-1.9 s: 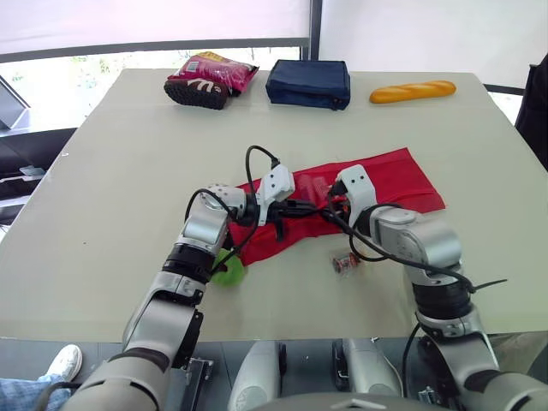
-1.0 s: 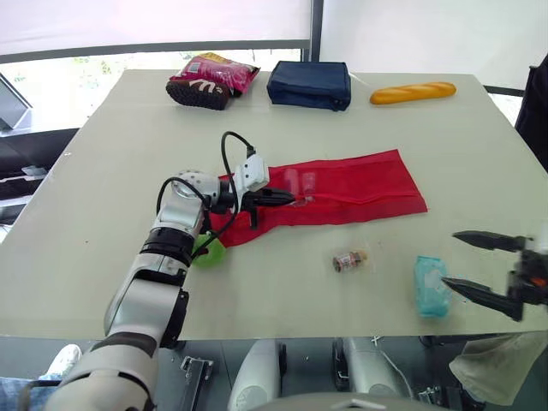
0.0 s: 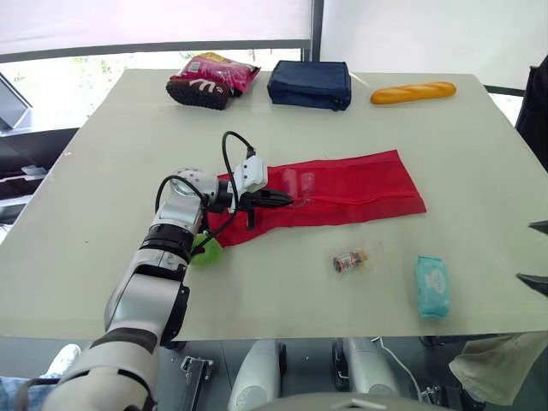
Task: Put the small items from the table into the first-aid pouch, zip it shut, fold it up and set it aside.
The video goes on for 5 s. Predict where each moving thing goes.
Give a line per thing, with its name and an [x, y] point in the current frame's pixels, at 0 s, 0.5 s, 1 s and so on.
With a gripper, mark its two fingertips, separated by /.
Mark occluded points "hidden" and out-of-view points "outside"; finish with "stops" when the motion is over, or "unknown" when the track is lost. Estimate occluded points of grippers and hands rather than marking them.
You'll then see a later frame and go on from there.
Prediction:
red first-aid pouch: [312, 196] [318, 196] [324, 197] [329, 199] [335, 201] [338, 205] [330, 205] [330, 208] [323, 205] [308, 201] [307, 201]
small plastic-wrapped bottle: [351, 260] [352, 260] [351, 261] [353, 246] [356, 220] [348, 209] [332, 194] [332, 191] [327, 190] [315, 187] hidden
left gripper: [293, 199]/[293, 202] [301, 198]/[301, 201] [307, 199]/[307, 202] [312, 201]/[312, 204] [319, 203]/[319, 207] [326, 209]/[326, 213] [331, 210]/[331, 214] [329, 211]/[329, 215] [315, 210]/[315, 215] [294, 198]/[293, 208] [319, 190]/[318, 216]
right gripper: [527, 225]/[516, 275] [415, 234]/[415, 279] [365, 248]/[369, 272] [363, 243]/[364, 253] [366, 224]/[362, 231] [357, 212]/[352, 217] [340, 202]/[336, 207] [351, 209]/[340, 217] [390, 210]/[370, 230] [447, 194]/[418, 228] [467, 207]/[437, 246]

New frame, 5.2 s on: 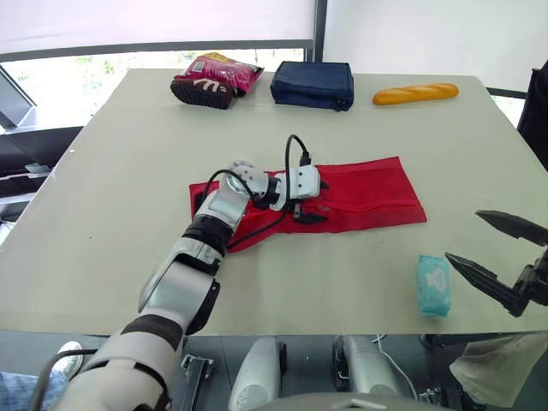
red first-aid pouch: [307, 201] [308, 202] [309, 203] [309, 203] [310, 208] [310, 216] [310, 217] [310, 215] [310, 213] [311, 214] [315, 215]
teal wet wipes pack: [432, 287] [437, 289] [437, 289] [437, 289] [437, 289] [437, 289] [437, 289] [437, 289] [437, 289] [437, 289] [421, 267]
left gripper: [329, 187]/[328, 219] [342, 216]/[342, 220] [342, 213]/[342, 217] [342, 211]/[341, 215] [340, 214]/[340, 217] [348, 208]/[344, 226] [365, 205]/[364, 236] [372, 215]/[373, 234] [375, 218]/[375, 222] [377, 220]/[377, 223] [380, 221]/[380, 225]
right gripper: [474, 212]/[445, 253] [484, 225]/[451, 268] [486, 226]/[453, 269] [489, 228]/[456, 270] [491, 231]/[458, 273] [491, 234]/[458, 276] [492, 235]/[458, 276] [494, 237]/[459, 276] [486, 257]/[448, 286] [459, 291]/[419, 301] [438, 276]/[409, 282]

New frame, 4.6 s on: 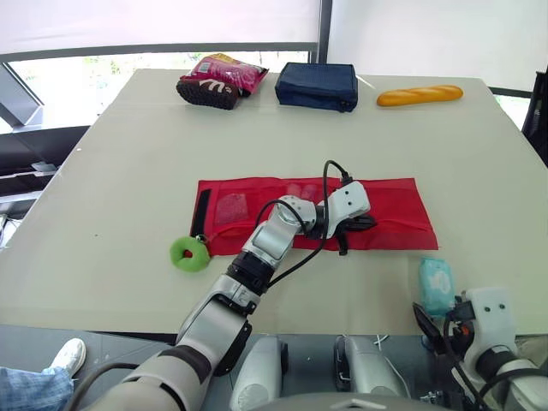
red first-aid pouch: [312, 214] [315, 216] [321, 219] [328, 225] [330, 224] [330, 224] [328, 224] [354, 231] [432, 247] [453, 251] [456, 253]
small plastic-wrapped bottle: hidden hidden hidden hidden hidden hidden hidden [371, 222] [442, 234] [463, 239] [466, 240]
teal wet wipes pack: [437, 289] [417, 261] [402, 235] [399, 218] [403, 216] [404, 215] [403, 216] [433, 222] [514, 237] hidden hidden
left gripper: [377, 221]/[377, 224] [381, 221]/[380, 225] [387, 226]/[386, 230] [395, 232]/[395, 237] [399, 229]/[398, 233] [399, 229]/[398, 232] [379, 201]/[385, 234] [332, 191]/[326, 238] [314, 194]/[304, 244] [322, 206]/[315, 245] [336, 221]/[331, 243]
right gripper: [454, 298]/[414, 303] [433, 271]/[408, 277] [416, 246]/[400, 252] [410, 231]/[395, 237] [410, 245]/[381, 258] [459, 261]/[423, 264] [452, 260]/[437, 259] [479, 263]/[473, 265] outside outside outside

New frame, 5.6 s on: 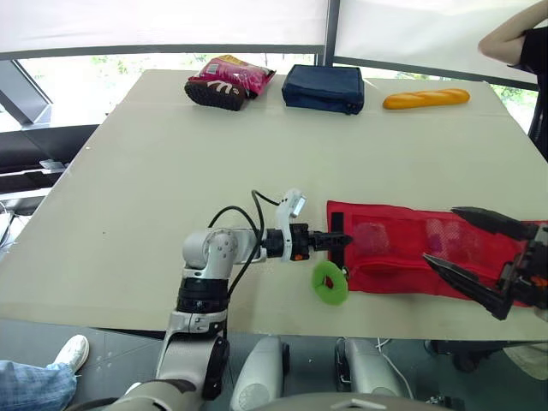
red first-aid pouch: [459, 254] [459, 251] [461, 247] [462, 248] [462, 248] [461, 247] [447, 241] [426, 237] [392, 230] [368, 223] [353, 216]
small plastic-wrapped bottle: [470, 242] [468, 241] [466, 237] [467, 236] [466, 236] [465, 234] hidden [428, 225] [401, 221] [378, 216] [363, 210]
teal wet wipes pack: hidden [537, 246] [533, 246] [532, 246] [531, 246] [529, 245] [521, 239] [503, 233] [468, 227] [445, 222] [428, 215]
left gripper: [352, 238]/[350, 241] [347, 236]/[346, 239] [344, 230]/[342, 233] [345, 228]/[343, 231] [345, 228]/[343, 231] [344, 227]/[342, 230] [333, 226]/[331, 229] [314, 230]/[313, 233] [279, 224]/[278, 227] [257, 216]/[255, 219] [244, 210]/[242, 213]
right gripper: [450, 209]/[423, 254] [444, 229]/[420, 274] [414, 236]/[395, 282] [333, 250]/[327, 301] [326, 259]/[323, 305] [324, 268]/[326, 292] [350, 254]/[349, 262] [412, 238]/[409, 244] outside [540, 244]/[538, 253] [498, 261]/[475, 264]

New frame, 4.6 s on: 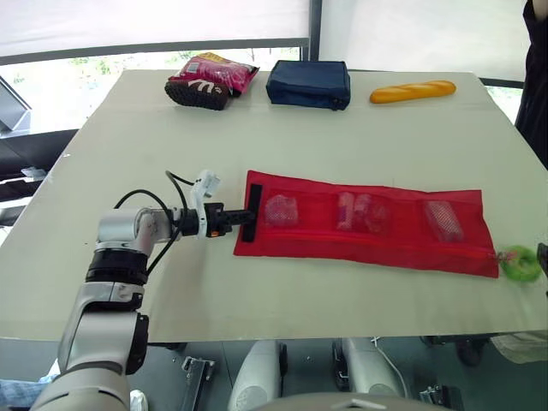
red first-aid pouch: [366, 223] [349, 215] [349, 216] [347, 216] [347, 216] [355, 215] [338, 216] [325, 217] stops
small plastic-wrapped bottle: [376, 215] [360, 209] [360, 209] [357, 209] [357, 209] [367, 211] hidden hidden hidden hidden hidden
teal wet wipes pack: [444, 221] [425, 214] [425, 214] [422, 213] [419, 210] [421, 204] hidden hidden hidden hidden hidden
left gripper: [255, 215]/[253, 218] [241, 209]/[240, 212] [221, 171]/[241, 193] [290, 189]/[281, 237] [309, 199]/[295, 253] [310, 194]/[297, 250] [307, 191]/[296, 247] [303, 190]/[293, 246] [274, 193]/[280, 233] [243, 210]/[265, 223] [249, 210]/[264, 210]
right gripper: [540, 244]/[538, 253] [487, 265]/[459, 267] [483, 260]/[452, 264] [469, 256]/[446, 257] [458, 243]/[449, 243] [465, 219]/[459, 222] [405, 222]/[401, 226] [362, 230]/[355, 242] [386, 214]/[372, 246] [404, 181]/[388, 227] [384, 169]/[371, 220]

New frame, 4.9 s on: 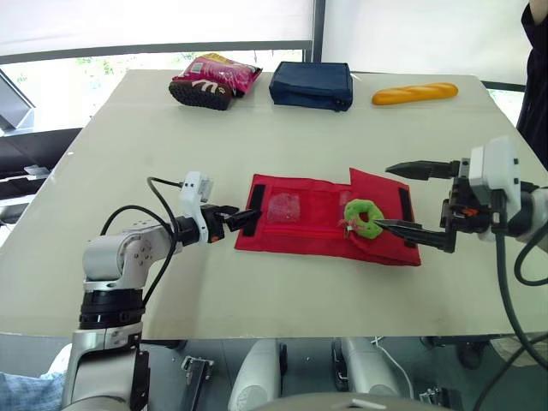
red first-aid pouch: [330, 218] [330, 217] [301, 216] [278, 208] [279, 204] [312, 200] [324, 207] [329, 214] [337, 218] [339, 218] [342, 220]
left gripper: [244, 212]/[261, 212] [269, 203]/[274, 203] [235, 199]/[238, 201] [211, 187]/[214, 188] [221, 170]/[223, 173] [307, 157]/[308, 159] [337, 184]/[339, 186] [355, 206]/[356, 209] [371, 216]/[372, 218] [373, 217]/[375, 219] [365, 236]/[366, 241]
right gripper: [385, 170]/[372, 222] [378, 164]/[363, 214] [372, 175]/[358, 221] [357, 188]/[344, 228] [326, 218]/[326, 223] [313, 220]/[313, 225] [342, 209]/[342, 214] [420, 207]/[420, 211] [446, 213]/[445, 217] [446, 210]/[445, 213] [444, 214]/[443, 217]

